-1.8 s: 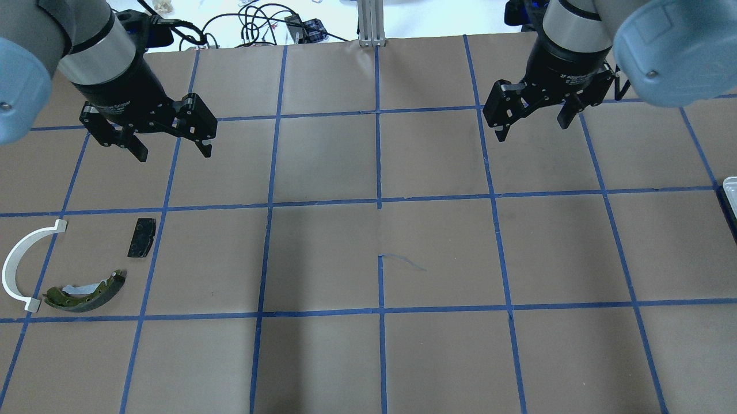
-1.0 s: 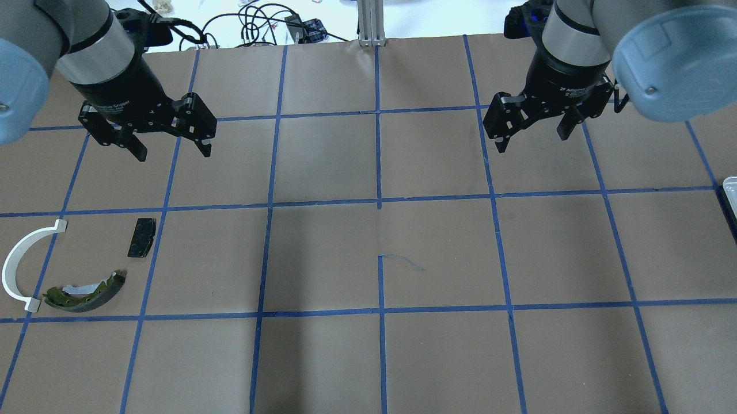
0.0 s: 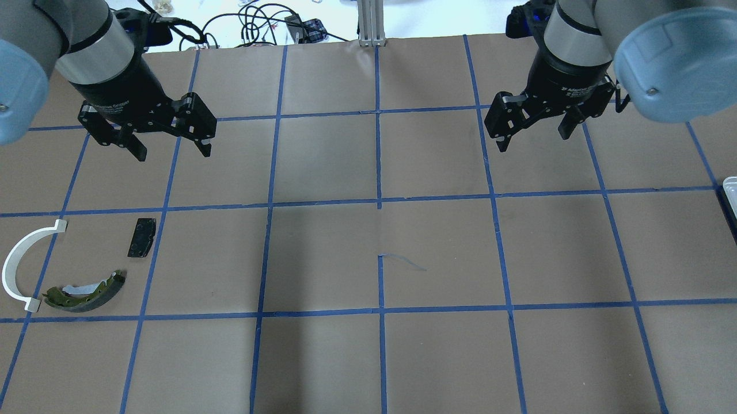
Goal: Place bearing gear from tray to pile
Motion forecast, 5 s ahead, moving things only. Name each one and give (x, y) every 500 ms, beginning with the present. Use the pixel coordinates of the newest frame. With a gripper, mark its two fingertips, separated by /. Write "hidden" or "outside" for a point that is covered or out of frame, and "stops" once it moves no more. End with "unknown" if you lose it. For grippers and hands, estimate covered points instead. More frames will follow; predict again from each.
robot's right gripper: (505, 147)/(563, 135) (506, 145)/(565, 133) (538, 137)/(599, 126) (720, 140)/outside outside outside outside outside outside outside outside

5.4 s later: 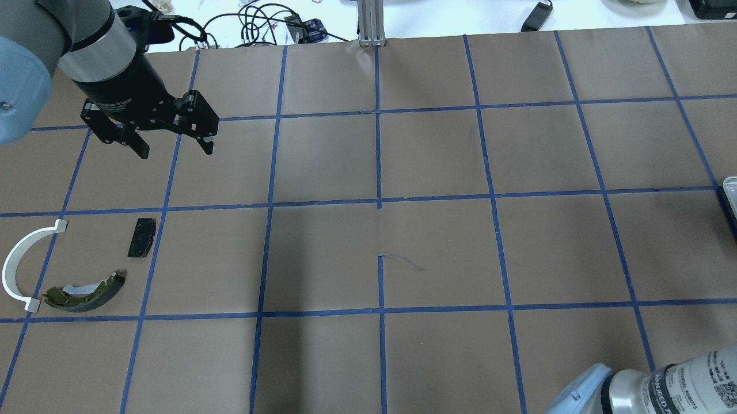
small black bearing gear: hidden hidden (547, 155) (486, 176) (377, 212) (355, 221) stops
robot's left gripper: (150, 154)/(209, 150) (151, 154)/(209, 149) (150, 154)/(209, 149) (150, 153)/(209, 149) (149, 153)/(208, 149) (150, 153)/(209, 148) (162, 152)/(217, 147) (248, 163)/(296, 159) (312, 186)/(354, 186) (325, 205)/(365, 206) (330, 218)/(366, 220)
robot's right gripper: outside outside (624, 157)/(629, 151) (477, 170)/(485, 167) (379, 215)/(388, 213) (355, 226)/(372, 224) (397, 179)/(438, 172) (552, 136)/(592, 119) (706, 160)/outside outside outside

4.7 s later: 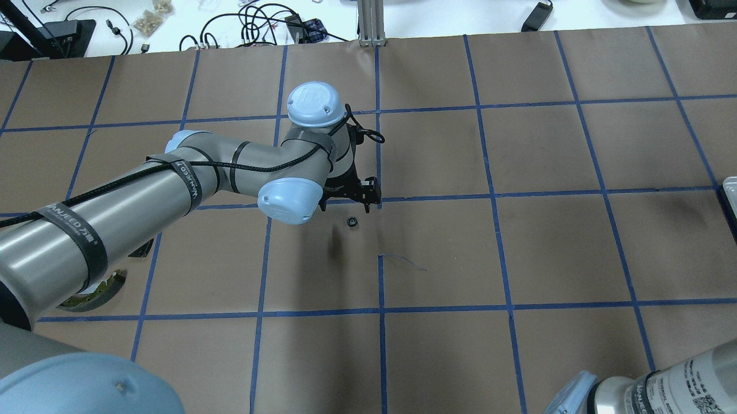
small black bearing gear: (352, 222) (352, 222) (347, 220) (298, 197) (248, 175) (192, 171) (126, 197) (97, 218) (104, 231) (108, 237) (111, 239)
small black bearing gear: hidden hidden hidden hidden hidden hidden hidden (585, 178) (442, 200) (367, 225) (346, 239)
robot's left gripper: (328, 212)/(366, 213) (333, 222)/(362, 223) (335, 222)/(362, 223) (342, 221)/(352, 221) (292, 182)/(303, 183) (167, 164)/(179, 164) (93, 197)/(104, 196) (93, 220)/(104, 220) (98, 234)/(108, 233) (101, 238)/(111, 238) (86, 230)/(116, 229)
robot's right gripper: outside outside outside outside outside outside outside (584, 171)/(596, 168) (440, 202)/(452, 201) (371, 232)/(381, 230) (349, 230)/(380, 223)

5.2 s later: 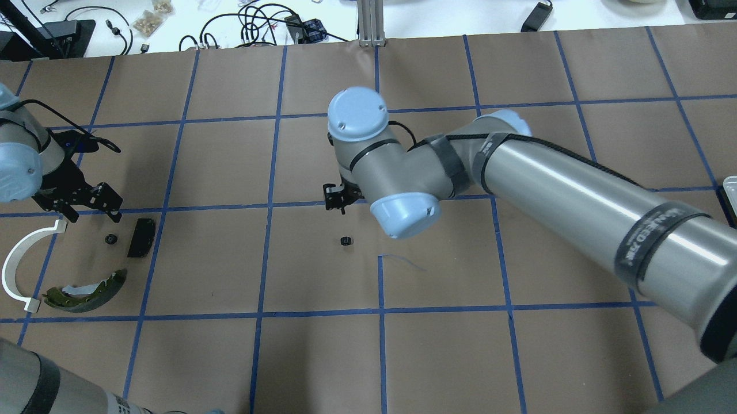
small black bearing gear: (346, 240) (346, 240) (347, 240) (346, 240) (346, 240) (346, 240) (346, 240) (343, 236) (280, 193) (172, 175) (100, 198)
robot's left gripper: (79, 218)/(119, 218) (155, 171)/(197, 171) (269, 183)/(311, 184) (312, 221)/(354, 219) (322, 244)/(363, 238) (328, 248)/(362, 242) (334, 248)/(357, 244) (339, 239)/(350, 237) (288, 184)/(298, 181) (170, 178)/(181, 177) (89, 205)/(100, 204)
robot's right gripper: (356, 209)/(397, 200) (435, 124)/(487, 113) (480, 109)/(543, 100) (514, 126)/(577, 122) (520, 114)/(583, 109) stops

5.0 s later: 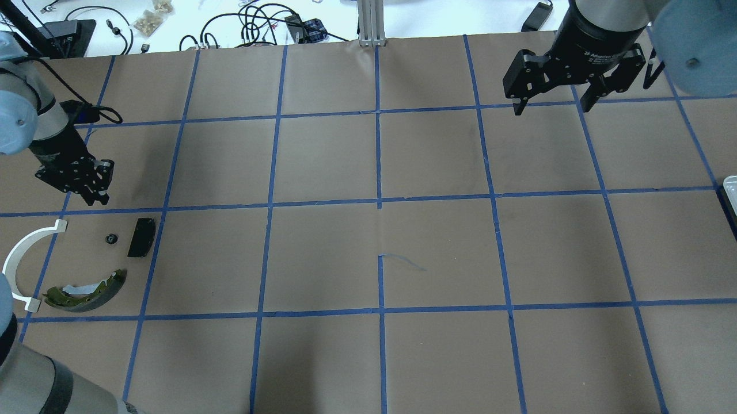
small black bearing gear: (97, 199) (84, 211) (86, 223) (96, 230) (102, 228) (107, 224) stops
robot's left gripper: (88, 205)/(99, 204) (80, 215)/(91, 215) (86, 226)/(96, 227) (93, 233)/(102, 233) (90, 237)/(106, 238) (46, 210)/(83, 211) (62, 154)/(102, 158) (120, 126)/(167, 130) (158, 145)/(209, 150) (162, 169)/(217, 173) (164, 178)/(219, 181)

